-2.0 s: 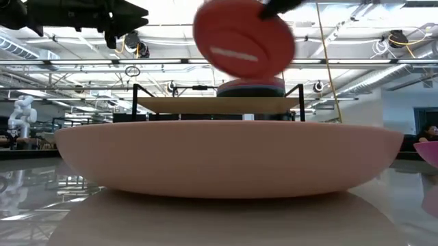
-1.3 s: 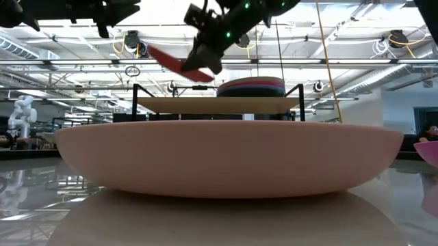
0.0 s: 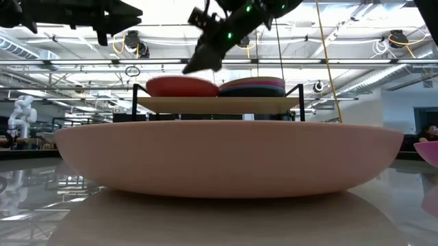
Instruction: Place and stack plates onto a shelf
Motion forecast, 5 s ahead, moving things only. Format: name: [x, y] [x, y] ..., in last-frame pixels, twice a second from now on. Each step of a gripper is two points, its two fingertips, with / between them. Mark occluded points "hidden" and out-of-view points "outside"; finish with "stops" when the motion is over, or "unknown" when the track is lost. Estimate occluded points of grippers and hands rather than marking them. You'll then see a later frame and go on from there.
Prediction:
purple plate: hidden hidden hidden hidden hidden hidden [98, 83] [172, 34] [195, 70] [182, 78] [183, 80]
robot's left gripper: [142, 20]/[143, 13] [138, 52]/[140, 46] [88, 111]/[91, 110] [89, 139]/[92, 142] [88, 150]/[90, 154] [85, 149]/[85, 150] [96, 78]/[96, 78] [169, 36]/[169, 36] [184, 66]/[184, 68] [178, 54]/[180, 59] outside
robot's right gripper: [185, 78]/[187, 74] [202, 26]/[203, 25] outside outside outside outside outside outside outside outside outside

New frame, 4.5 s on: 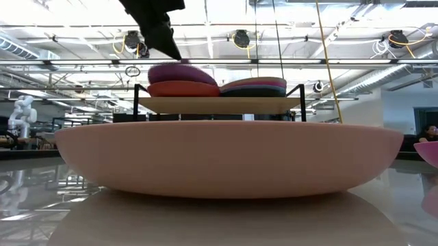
magenta plate: [433, 154] [433, 154] [433, 154] [433, 154] [434, 154] [432, 154] [415, 89] [323, 58] [231, 28] [189, 44] [185, 73]
robot's left gripper: [178, 54]/[180, 59] outside outside [144, 5]/outside [145, 11]/outside [145, 14]/outside [145, 15]/outside [145, 15]/outside [138, 20]/[142, 7] [133, 25]/[136, 13] [133, 26]/[136, 13]
robot's right gripper: outside outside outside [357, 96]/[344, 105] [413, 153]/[394, 164] [421, 167]/[407, 172] [382, 131]/[381, 131] [280, 5]/[280, 5] [241, 1]/[241, 1] [213, 59]/[213, 60] [210, 71]/[211, 72]

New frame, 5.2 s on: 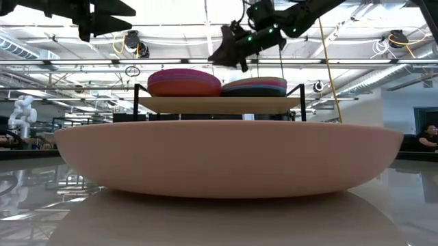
pale pink plate: [229, 159] [229, 159] [230, 159] [230, 159] [209, 118] [188, 78] [181, 67] [183, 74] [185, 82] stops
robot's left gripper: [133, 26]/[136, 13] [163, 56]/[157, 51] [138, 103]/[94, 127] [147, 123]/[98, 160] [162, 66]/[160, 67] [160, 39]/[160, 39] [158, 82]/[156, 84] [167, 57]/[161, 66] outside outside [87, 10]/[87, 10]
robot's right gripper: [210, 64]/[213, 67] outside outside outside outside outside outside outside outside [317, 7]/[317, 8] [345, 7]/[345, 7]

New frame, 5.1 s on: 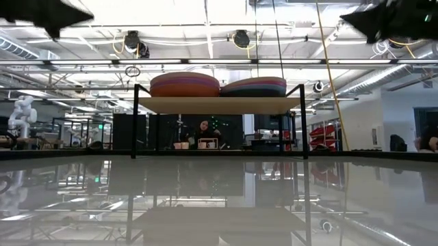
robot's left gripper: [94, 16]/[94, 16] [107, 49]/[107, 49] [113, 63]/[113, 63] stops
robot's right gripper: [340, 19]/[340, 19] [331, 47]/[331, 47] [329, 57]/[329, 57] [329, 63]/[329, 63] stops

